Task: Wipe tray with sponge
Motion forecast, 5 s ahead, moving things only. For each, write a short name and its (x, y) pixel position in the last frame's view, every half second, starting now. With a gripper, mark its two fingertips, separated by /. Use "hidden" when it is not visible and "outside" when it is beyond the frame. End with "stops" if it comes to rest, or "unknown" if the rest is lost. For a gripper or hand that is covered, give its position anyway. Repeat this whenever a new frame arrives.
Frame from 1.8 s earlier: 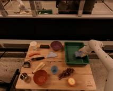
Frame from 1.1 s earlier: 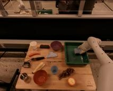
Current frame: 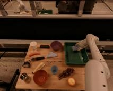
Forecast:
blue sponge: (76, 48) (74, 49) (73, 49) (73, 50) (73, 53) (73, 56) (74, 58) (76, 59) (78, 58) (78, 58) (79, 58)
robot's right gripper: (77, 47)/(76, 46) (76, 47)/(75, 47) (74, 47)/(73, 46) (74, 48)/(73, 47) (75, 50)/(75, 50) (74, 54)/(74, 53) (74, 56)/(73, 56) (77, 57)/(77, 56) (79, 56)/(79, 56) stops

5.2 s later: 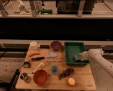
blue sponge: (79, 58) (79, 58) (79, 51) (79, 48) (78, 48) (76, 47) (75, 48) (73, 48) (70, 49) (70, 52) (71, 55)
robot's right gripper: (80, 56)/(80, 56) (80, 56)/(80, 56) (80, 49)/(80, 48) (81, 46)/(80, 46) (79, 46)/(79, 46) (77, 46)/(77, 46) (77, 46)/(76, 46) (74, 46)/(74, 45) (72, 47)/(72, 46) (71, 50)/(71, 49) (72, 53)/(72, 52)

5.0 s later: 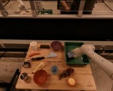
blue sponge: (71, 55) (73, 57) (77, 57) (79, 57) (78, 54) (78, 50) (77, 48) (74, 48) (72, 48) (71, 50) (71, 54)
robot's right gripper: (72, 53)/(72, 52) (74, 55)/(74, 54) (78, 55)/(78, 55) (81, 56)/(81, 55) (80, 52)/(80, 51) (79, 48)/(79, 47) (79, 46)/(78, 46) (75, 46)/(75, 46) (71, 45)/(71, 45) (72, 48)/(72, 47) (73, 53)/(73, 52)

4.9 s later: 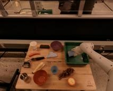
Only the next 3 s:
blue sponge: (71, 54) (72, 57) (75, 57) (79, 58) (79, 56) (78, 51) (76, 50)
robot's right gripper: (73, 52)/(73, 51) (73, 55)/(73, 54) (77, 55)/(77, 55) (81, 57)/(81, 56) (81, 54)/(81, 54) (79, 50)/(79, 49) (77, 48)/(77, 47)

